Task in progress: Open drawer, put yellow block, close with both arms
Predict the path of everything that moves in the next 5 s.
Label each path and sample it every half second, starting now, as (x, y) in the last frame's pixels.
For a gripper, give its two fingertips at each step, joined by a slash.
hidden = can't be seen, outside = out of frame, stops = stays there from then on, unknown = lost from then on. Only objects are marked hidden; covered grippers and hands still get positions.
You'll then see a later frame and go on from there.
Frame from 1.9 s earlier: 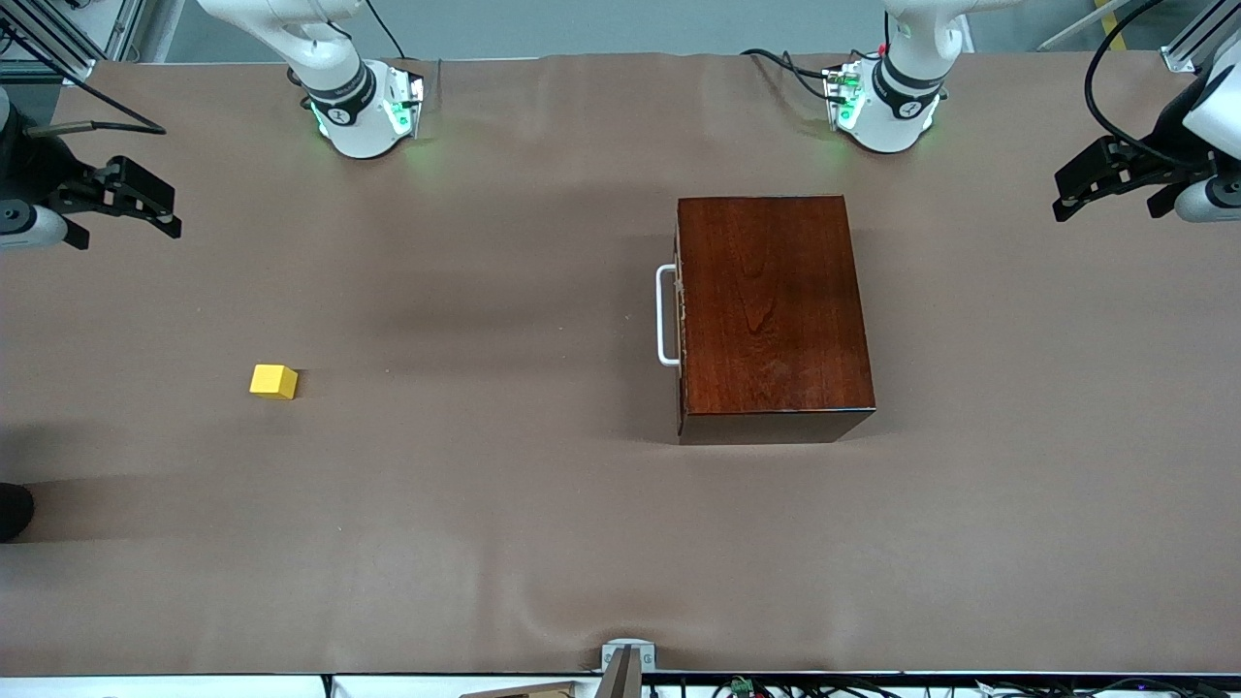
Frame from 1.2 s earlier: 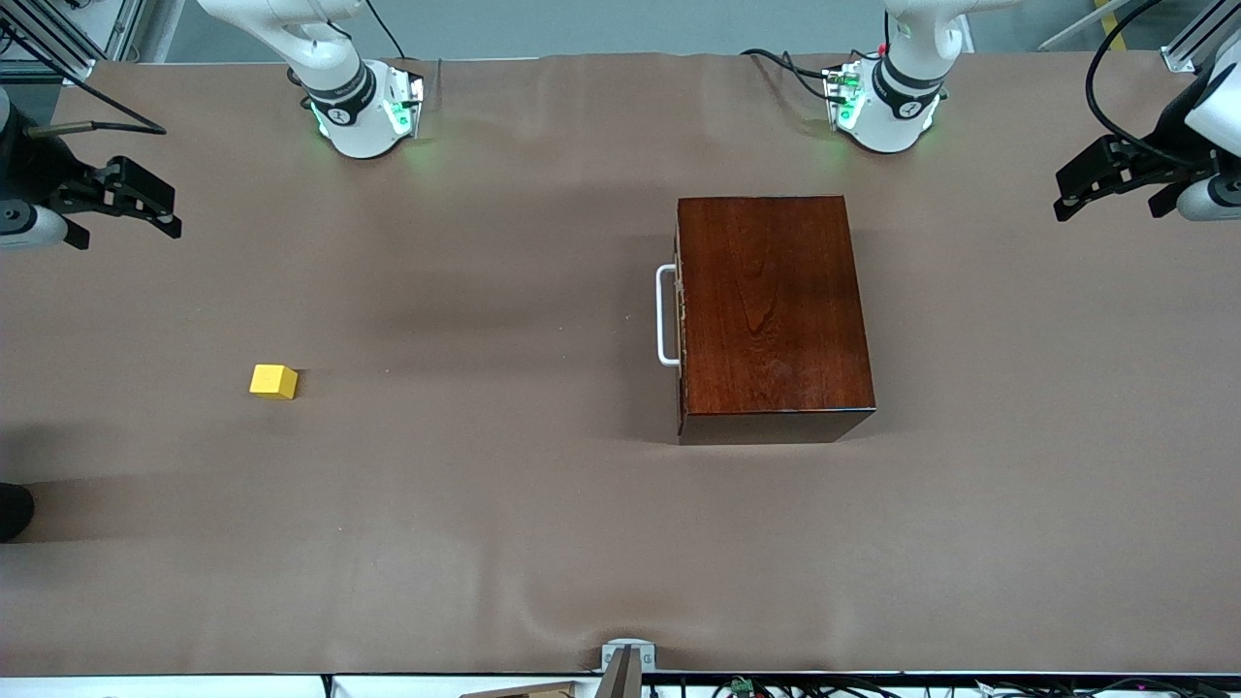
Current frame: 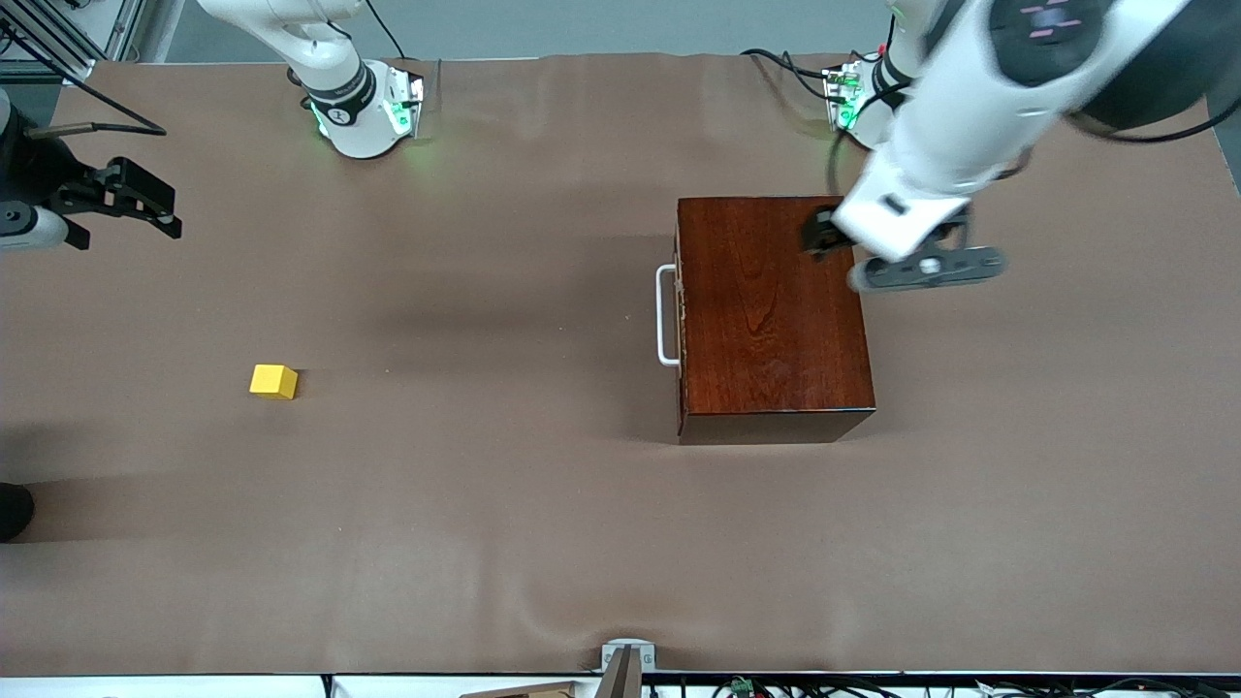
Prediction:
wooden drawer with white handle: (758, 316) (758, 316) (758, 316) (758, 316) (758, 316) (758, 316) (752, 316) (735, 318) (705, 318) (673, 318) (658, 318)
robot's left gripper: (822, 254)/(898, 247) (671, 290)/(739, 280) (590, 300)/(648, 293) (604, 313)/(655, 306) (616, 312)/(665, 304) (614, 322)/(663, 311) (607, 329)/(657, 315) (587, 333)/(638, 317) (530, 328)/(584, 316) (515, 322)/(569, 313) (498, 315)/(554, 310)
robot's right gripper: (92, 242)/(177, 231) (91, 242)/(175, 232) (81, 245)/(165, 236) (97, 271)/(178, 263) (114, 317)/(189, 311) (140, 348)/(209, 343) (154, 368)/(218, 366) (164, 379)/(224, 379) (183, 391)/(240, 392) (207, 389)/(260, 391) (219, 387)/(270, 389)

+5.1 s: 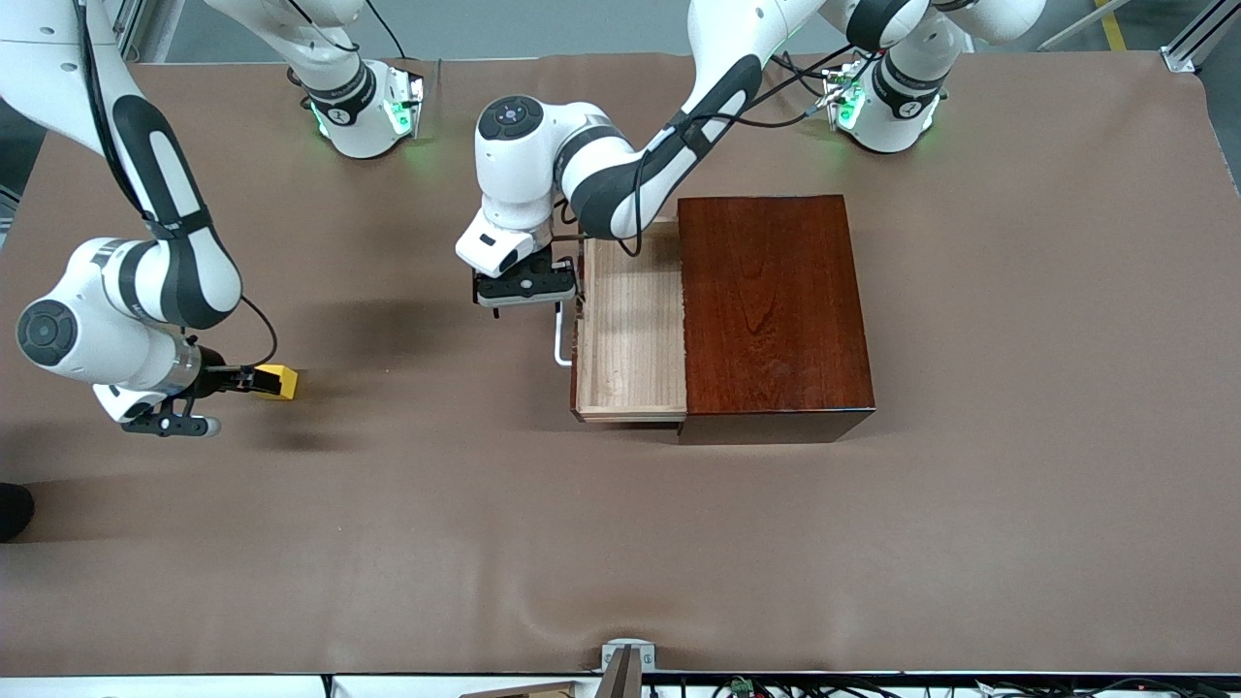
yellow block: (273, 382) (273, 382) (273, 382) (270, 382) (278, 379) (276, 362) (273, 344) (298, 314) (390, 281) (469, 270) (533, 278)
robot's left gripper: (497, 313)/(553, 308) (527, 286)/(592, 272) (696, 291)/(767, 260) (869, 314)/(946, 282) (987, 294)/(1070, 273) (1052, 282)/(1139, 273) (1055, 258)/(1145, 254) (1033, 218)/(1122, 218) stops
robot's right gripper: (224, 386)/(274, 388) (239, 384)/(288, 387) (239, 386)/(282, 386) (249, 384)/(277, 384) (259, 381)/(288, 381) (260, 372)/(291, 373) (248, 348)/(280, 349) (261, 314)/(294, 318) (367, 269)/(401, 282) (446, 269)/(475, 289) (518, 271)/(538, 300)

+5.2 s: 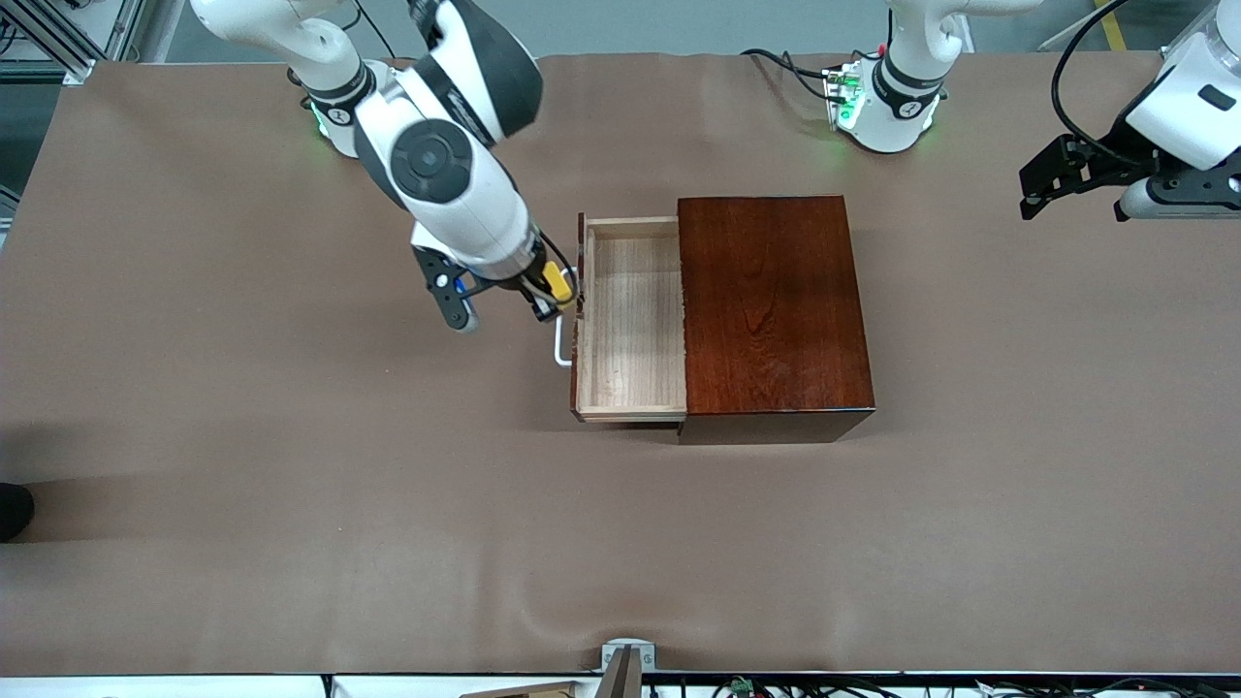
yellow block: (553, 283) (583, 298) (607, 296) (620, 296) stops
robot's left gripper: (1027, 213)/(1115, 214) (1010, 214)/(1094, 217) (970, 214)/(1053, 221) (899, 229)/(978, 240) (816, 240)/(890, 248) (760, 239)/(832, 243) (735, 239)/(805, 237) (659, 256)/(722, 241) (577, 290)/(632, 266) (525, 318)/(572, 289) (495, 333)/(538, 304)
robot's right gripper: (535, 277)/(552, 308) (578, 287)/(587, 320) (602, 284)/(608, 317) (616, 278)/(621, 310) (615, 286)/(620, 317) (609, 280)/(615, 323) (604, 284)/(611, 339) (561, 295)/(567, 356) (485, 296)/(500, 361) (401, 301)/(430, 363) (309, 304)/(351, 358)

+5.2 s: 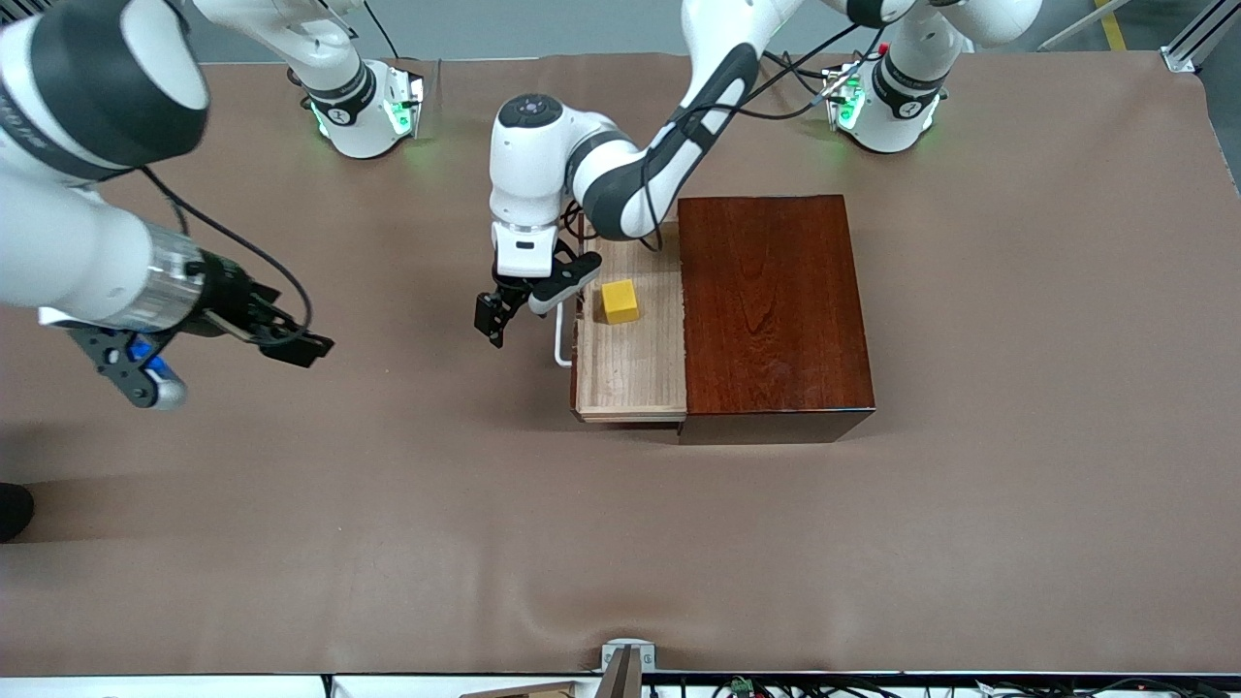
wooden drawer with white handle: (657, 318) (660, 317) (663, 317) (672, 316) (701, 316) (729, 316) (753, 316) stops
robot's left gripper: (496, 344)/(536, 316) (500, 354)/(539, 326) (513, 354)/(549, 322) (526, 353)/(561, 319) (559, 358)/(592, 319) (592, 350)/(621, 307) (625, 339)/(649, 293) (629, 340)/(653, 293) (582, 346)/(615, 304) (603, 321)/(657, 284) (742, 279)/(810, 252)
robot's right gripper: (277, 300)/(327, 346) (210, 297)/(271, 326) (128, 273)/(210, 278) (91, 258)/(174, 248) (88, 247)/(167, 239) (101, 237)/(179, 229) stops

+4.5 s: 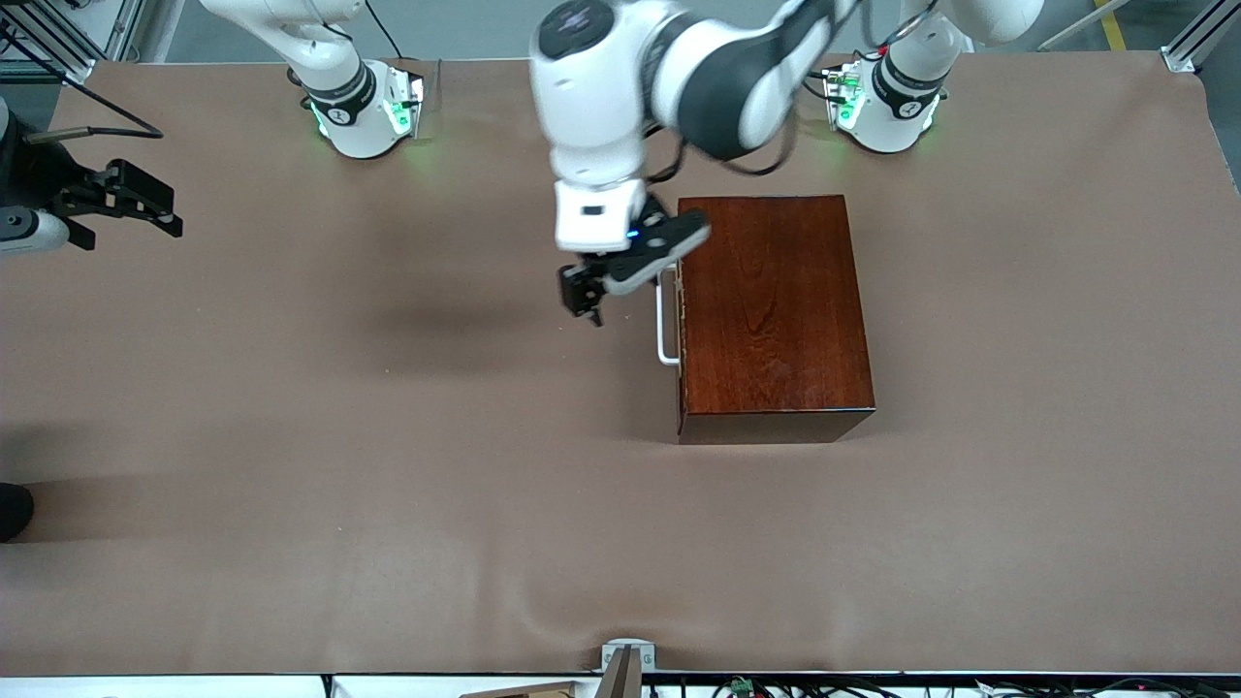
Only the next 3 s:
robot's left gripper: (599, 322)/(653, 285) (736, 281)/(803, 253) (894, 253)/(966, 230) (1002, 245)/(1081, 229) (1069, 256)/(1155, 253) (1047, 240)/(1132, 240) (1056, 230)/(1142, 229)

